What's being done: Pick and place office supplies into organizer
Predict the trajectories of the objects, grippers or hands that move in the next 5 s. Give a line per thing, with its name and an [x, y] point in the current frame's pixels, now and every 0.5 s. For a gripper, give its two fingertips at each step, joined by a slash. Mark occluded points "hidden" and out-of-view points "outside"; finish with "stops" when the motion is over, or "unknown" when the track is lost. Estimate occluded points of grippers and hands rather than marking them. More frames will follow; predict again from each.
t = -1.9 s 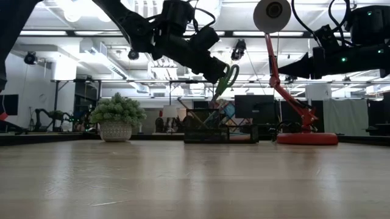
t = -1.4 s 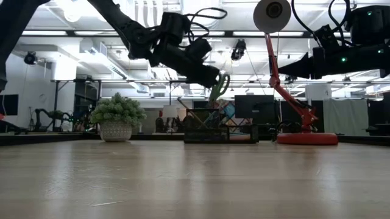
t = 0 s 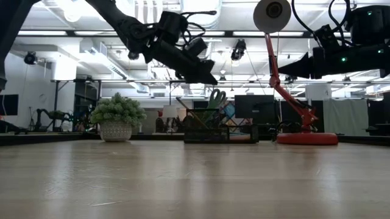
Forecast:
robot's left gripper: [214, 81]/[218, 81] [231, 68]/[232, 66] [235, 52]/[235, 52] [201, 27]/[201, 27] [141, 25]/[141, 25] [114, 36]/[114, 36] [109, 55]/[109, 55] [104, 68]/[104, 68] [101, 63]/[101, 63] stops
robot's right gripper: [277, 72]/[277, 72] [277, 72]/[277, 72] [277, 71]/[277, 72] [277, 72]/[277, 72] [277, 71]/[277, 72] [277, 71]/[277, 72] [277, 72]/[277, 72] [277, 72]/[277, 73] [277, 67]/[277, 68] [283, 67]/[283, 67] [298, 68]/[298, 68]

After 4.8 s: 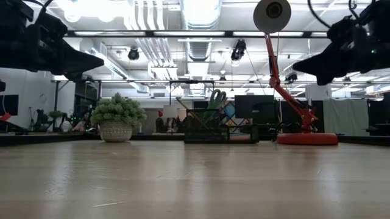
robot's left gripper: [101, 67]/[101, 67] [98, 62]/[98, 62] [95, 58]/[95, 58] [94, 57]/[94, 57] [95, 61]/[95, 61] [95, 56]/[95, 56] stops
robot's right gripper: [292, 70]/[292, 70] [302, 64]/[302, 64] stops

